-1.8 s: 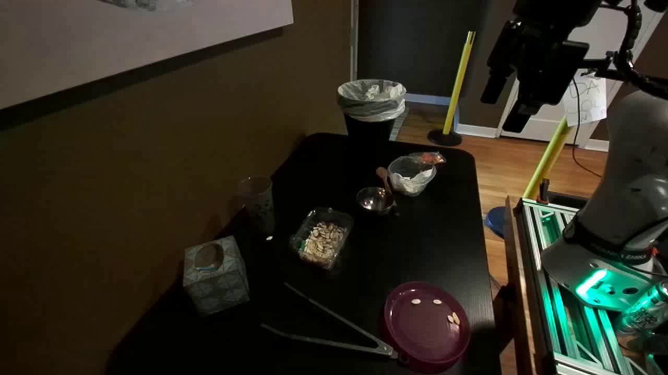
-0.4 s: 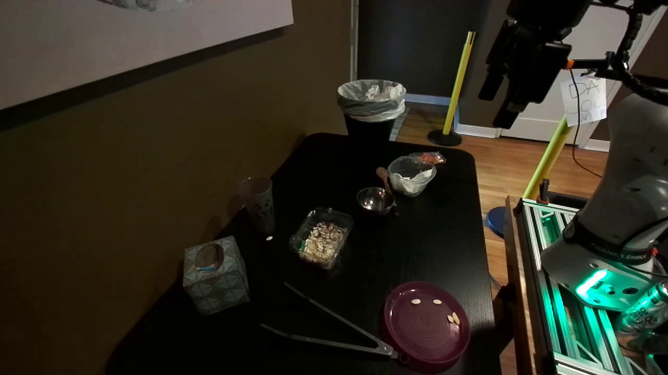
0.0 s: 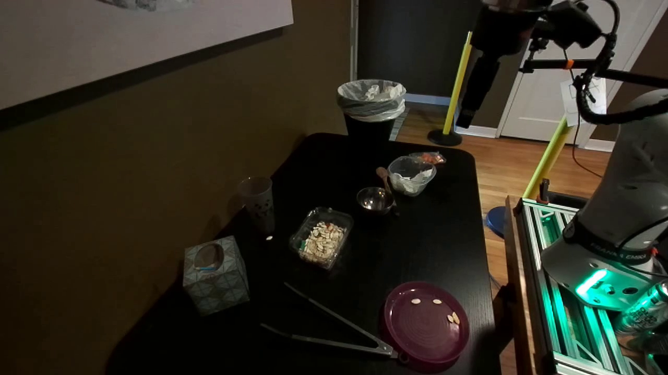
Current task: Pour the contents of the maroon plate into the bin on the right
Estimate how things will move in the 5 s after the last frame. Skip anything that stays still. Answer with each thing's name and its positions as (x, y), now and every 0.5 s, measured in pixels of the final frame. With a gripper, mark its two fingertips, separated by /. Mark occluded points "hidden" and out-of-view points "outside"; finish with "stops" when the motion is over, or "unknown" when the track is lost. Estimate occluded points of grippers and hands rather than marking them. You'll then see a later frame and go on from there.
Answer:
gripper: (469, 106)/(460, 126) (459, 118)/(448, 133) (421, 132)/(396, 138) (402, 158)/(372, 162) (404, 186)/(375, 192) (419, 214)/(399, 224) (424, 226)/(411, 240) (445, 270)/(453, 292) (442, 270)/(454, 293) (422, 259)/(436, 281) (416, 275)/(424, 292)

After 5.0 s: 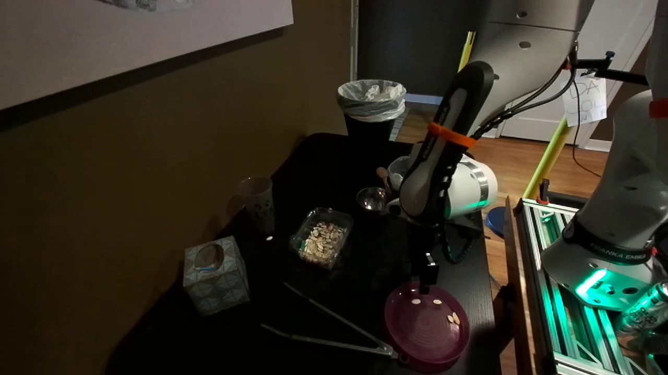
maroon plate: (427, 323) (426, 323) (424, 323) (422, 324) (415, 301) (396, 289) (350, 225) (340, 189) (332, 153) (333, 122) (334, 91)
gripper: (416, 275)/(424, 292) (412, 284)/(417, 297) (411, 287)/(412, 289) (410, 289)/(411, 290) (405, 272)/(405, 273) (389, 262)/(389, 263) (361, 208)/(360, 209) (356, 187)/(356, 187) (355, 150)/(355, 150) (358, 139)/(357, 138) (355, 107)/(354, 107)

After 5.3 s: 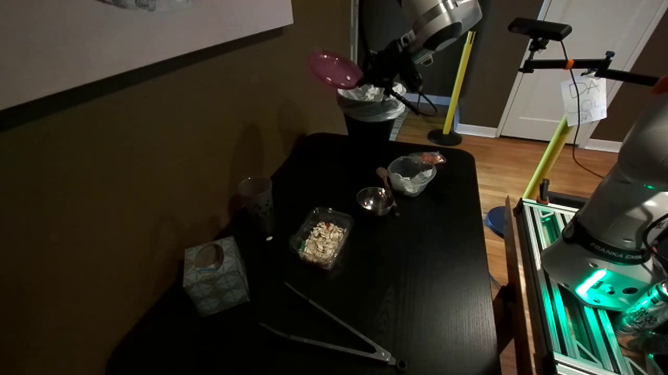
maroon plate: (335, 70) (351, 49) (366, 28) (381, 8) (379, 10) (377, 12) (373, 13) (360, 11) (366, 18) (369, 31) (362, 46)
gripper: (359, 86)/(358, 85) (367, 75)/(367, 74) (392, 57)/(391, 55) (400, 23)/(400, 22) (403, 16)/(402, 15) (409, 20)/(408, 19) (395, 13)/(394, 12) (382, 10)/(381, 10) (392, 21)/(391, 21) (395, 32)/(394, 32) (386, 51)/(385, 50)

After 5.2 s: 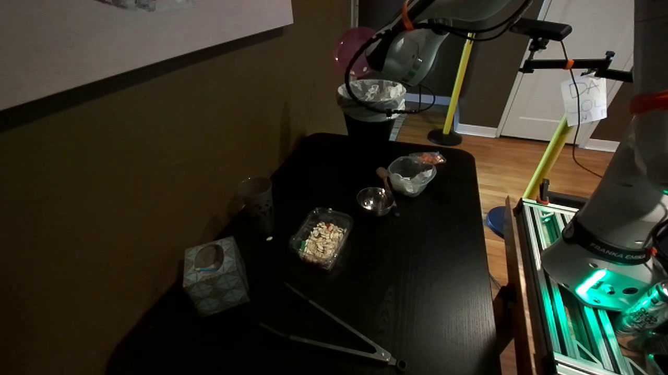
maroon plate: (359, 52) (349, 84) (346, 98) (342, 109) (329, 131) (320, 147) (320, 154) (320, 162) (317, 172) (316, 177) (315, 183)
gripper: (380, 60)/(379, 59) (370, 89)/(369, 89) (371, 99)/(370, 99) (368, 114)/(367, 114) (353, 147)/(352, 147) (349, 146)/(348, 146) (350, 158)/(349, 158) (345, 164)/(344, 164) (343, 169)/(342, 169) (345, 182)/(344, 181) (340, 183)/(338, 182)

